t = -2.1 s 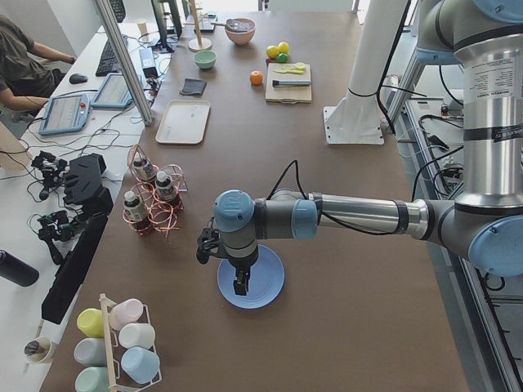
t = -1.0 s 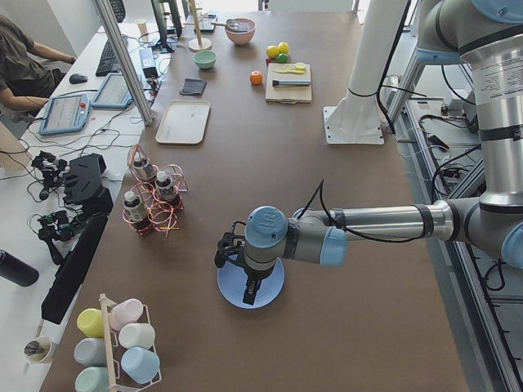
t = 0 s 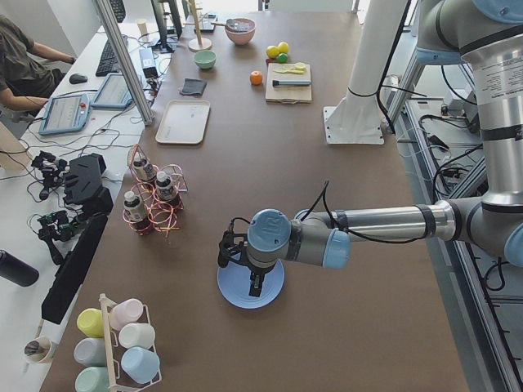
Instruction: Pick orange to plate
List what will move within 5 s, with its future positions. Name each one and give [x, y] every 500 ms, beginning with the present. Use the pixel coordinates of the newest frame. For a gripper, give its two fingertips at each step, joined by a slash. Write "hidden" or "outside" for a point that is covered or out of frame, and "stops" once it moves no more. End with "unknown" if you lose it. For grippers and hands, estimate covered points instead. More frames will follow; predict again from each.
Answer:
blue plate: [251, 276] [251, 276] [251, 276] [251, 276] [251, 276] [251, 276] [251, 276] [251, 276] [251, 276] [250, 273] [248, 259]
robot's left gripper: [255, 287]/[260, 257] [253, 285]/[259, 255] [253, 285]/[259, 255] [253, 285]/[259, 255] [253, 284]/[259, 254] [252, 283]/[258, 253] [251, 284]/[257, 254] [234, 308]/[242, 279] [229, 322]/[237, 296] [235, 315]/[240, 299] [240, 308]/[241, 304]
robot's right gripper: [267, 10]/[263, 4] [267, 10]/[264, 4] [268, 11]/[265, 5] [268, 13]/[265, 9] [265, 22]/[263, 17] [263, 42]/[261, 37] [262, 64]/[261, 58] [261, 72]/[259, 65] stops

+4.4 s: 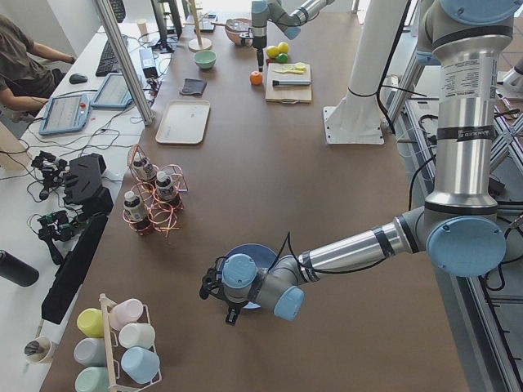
blue plate: [251, 276] [248, 262] [246, 248] [247, 218] [253, 175] [259, 133] [264, 128] [268, 124] stops
orange fruit: [256, 78] [256, 78] [256, 78] [256, 78] [256, 78] [256, 78] [256, 78] [256, 78] [259, 86] [265, 101] [270, 114]
robot's left gripper: [234, 318]/[240, 298] [239, 310]/[241, 303] [238, 294]/[238, 293] [235, 243]/[235, 242] [248, 180]/[248, 179] [260, 153]/[260, 153] [268, 141]/[268, 140] [271, 139]/[271, 139] [271, 143]/[270, 132] [256, 154]/[255, 136] [246, 166]/[247, 147]
robot's right gripper: [260, 73]/[259, 66] [261, 73]/[260, 66] [261, 74]/[260, 67] [261, 74]/[260, 67] [261, 77]/[260, 70] [258, 80]/[257, 72] [257, 82]/[256, 73] [256, 83]/[256, 76] [254, 82]/[253, 75] [260, 99]/[260, 91] [271, 121]/[271, 113]

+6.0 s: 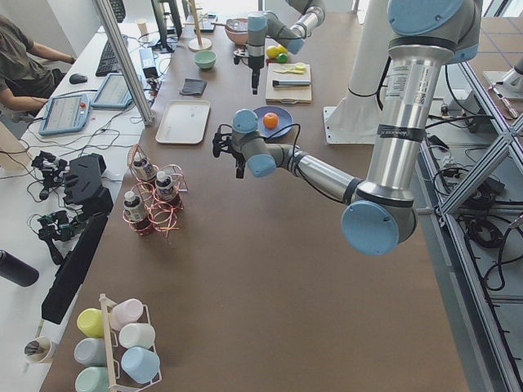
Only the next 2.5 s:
robot's left gripper: [239, 177]/[241, 157] [225, 217]/[230, 194] [223, 263]/[233, 236] [226, 279]/[237, 250] [231, 286]/[242, 258] [232, 287]/[242, 258]
robot's right gripper: [255, 95]/[256, 86] [246, 44]/[244, 37] [257, 18]/[254, 12] [260, 12]/[256, 6] stops

